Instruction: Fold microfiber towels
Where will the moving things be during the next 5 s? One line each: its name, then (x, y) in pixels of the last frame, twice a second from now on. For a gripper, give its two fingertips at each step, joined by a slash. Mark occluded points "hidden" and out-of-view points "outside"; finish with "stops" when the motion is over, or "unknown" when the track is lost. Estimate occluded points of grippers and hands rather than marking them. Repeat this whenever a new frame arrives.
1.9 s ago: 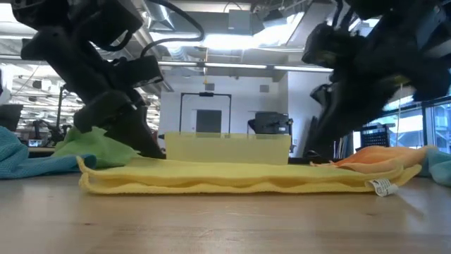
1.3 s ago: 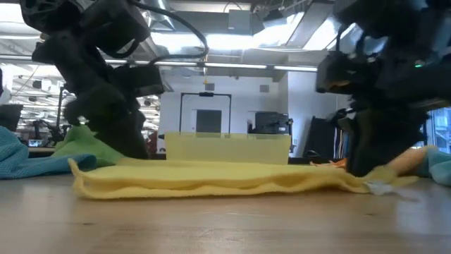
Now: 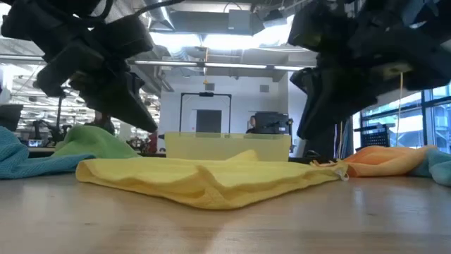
yellow microfiber towel: (211, 179) (210, 180) (200, 189) (210, 189) (210, 189) (210, 189) stops
robot's left gripper: (155, 130)/(155, 130) (143, 176)/(143, 176) (111, 145)/(110, 145) (115, 100)/(110, 98) (85, 141)/(43, 145) (74, 181)/(32, 203) (107, 164)/(78, 187) (90, 154)/(58, 180) (105, 160)/(76, 183) (86, 176)/(49, 205) (93, 190)/(55, 221)
robot's right gripper: (307, 138)/(303, 137) (329, 186)/(324, 184) (329, 188)/(323, 185) (341, 151)/(338, 150) (368, 147)/(317, 138) (359, 153)/(307, 140) (359, 155)/(308, 142) (359, 154)/(308, 142) (359, 154)/(309, 142) (352, 155)/(304, 143) (395, 169)/(321, 151)

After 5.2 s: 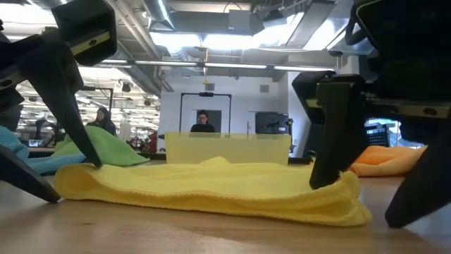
yellow microfiber towel: (214, 189) (220, 188) (225, 187) (229, 184) (229, 186) (225, 188) (219, 188) (214, 188) (214, 188) (218, 188) (223, 190)
robot's left gripper: (98, 190)/(61, 220) (110, 187)/(93, 202) (124, 177)/(124, 177) (158, 161)/(158, 161) (147, 148)/(147, 148) (91, 168)/(62, 178) (83, 153)/(51, 166) (110, 158)/(82, 176) (118, 165)/(93, 186) (106, 182)/(95, 190) (104, 191)/(104, 191)
robot's right gripper: (396, 220)/(319, 187) (383, 222)/(311, 188) (369, 218)/(305, 185) (348, 203)/(298, 170) (355, 204)/(302, 171) (356, 203)/(302, 171) (357, 205)/(304, 173) (356, 204)/(303, 173) (355, 206)/(304, 174) (361, 209)/(306, 176) (416, 213)/(328, 171)

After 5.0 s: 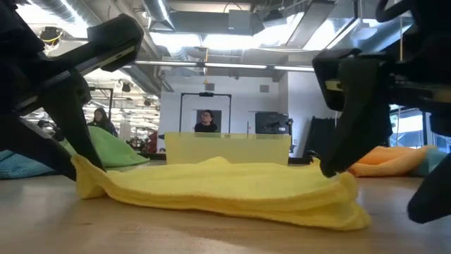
yellow microfiber towel: (223, 190) (226, 191) (227, 190) (208, 175) (180, 145) (178, 134) (182, 141) (187, 148) (192, 155) (167, 151) (151, 158)
robot's left gripper: (104, 191)/(104, 191) (111, 190)/(111, 190) (112, 189)/(112, 189) (99, 192)/(99, 192) (46, 135)/(45, 135) (49, 113)/(49, 113) (103, 118)/(103, 118) (137, 141)/(137, 141) (141, 134)/(141, 134) (46, 5)/(46, 5) (98, 131)/(98, 131)
robot's right gripper: (416, 213)/(328, 171) outside/(322, 203) (362, 240)/(344, 226) (330, 202)/(330, 202) (354, 161)/(353, 161) (335, 120)/(335, 120) (286, 118)/(286, 118) (262, 134)/(262, 134) (267, 143)/(267, 143) (321, 95)/(321, 95) (261, 108)/(261, 108)

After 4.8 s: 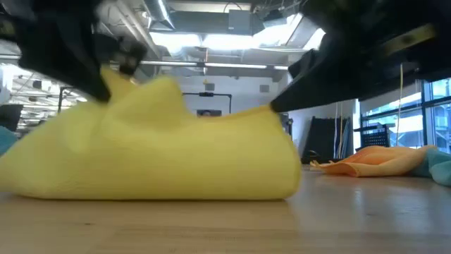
yellow microfiber towel: (151, 148) (145, 163) (136, 164) (128, 159) (132, 164) (130, 164) (130, 165) (130, 165) (134, 165) (144, 165) (144, 165)
robot's left gripper: (106, 103)/(106, 103) (97, 152)/(97, 152) (85, 156)/(85, 156) (87, 144)/(87, 144) (98, 166)/(97, 167) (102, 136)/(95, 141) (139, 106)/(136, 106) (140, 145)/(140, 146) (158, 141)/(159, 142) (167, 170)/(169, 172) (181, 127)/(182, 127)
robot's right gripper: (273, 108)/(273, 108) (249, 140)/(249, 140) (236, 151)/(236, 151) (223, 132)/(223, 132) (214, 162)/(215, 162) (209, 148)/(213, 148) (207, 125)/(210, 125) (202, 112)/(205, 115) (201, 113)/(204, 115) (203, 120)/(205, 122) (209, 129)/(211, 131)

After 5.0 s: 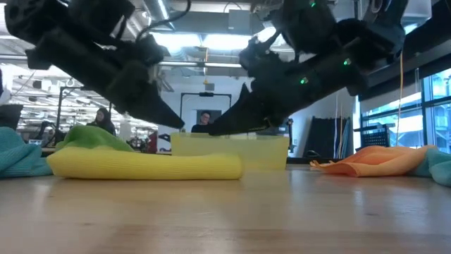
robot's left gripper: (181, 127)/(182, 127) (172, 129)/(173, 129) (166, 117)/(166, 114) (160, 113)/(160, 108) (162, 57)/(158, 51) (139, 49)/(127, 41) (119, 104)/(93, 103) (107, 137)/(81, 146) (109, 124)/(65, 134) (103, 142)/(59, 164) (94, 160)/(49, 191)
robot's right gripper: (209, 129)/(211, 131) (215, 129)/(217, 129) (230, 127)/(232, 126) (243, 139)/(245, 138) (227, 118)/(229, 116) (229, 112)/(227, 109) (235, 155)/(225, 137) (236, 155)/(223, 137) (234, 154)/(221, 136) (233, 168)/(217, 141) (234, 187)/(218, 155)

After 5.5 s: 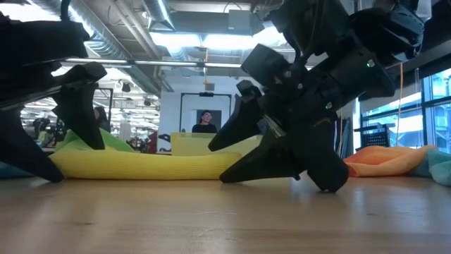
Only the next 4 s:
yellow microfiber towel: (144, 165) (148, 164) (153, 163) (172, 145) (199, 117) (227, 88) (229, 97) (230, 111) (229, 121)
robot's left gripper: (96, 159)/(56, 190) (94, 164)/(70, 183) (89, 170)/(80, 178) (101, 151)/(101, 151) (157, 60)/(157, 60) (200, 57)/(200, 57) (200, 80)/(200, 80) (202, 92)/(202, 92) (199, 99)/(199, 99)
robot's right gripper: (230, 192)/(218, 161) (231, 189)/(224, 165) (229, 187)/(224, 174) (232, 166)/(232, 165) (243, 75)/(243, 75) (258, 75)/(258, 75) (259, 78)/(259, 78) (258, 90)/(258, 90) (257, 96)/(257, 96)

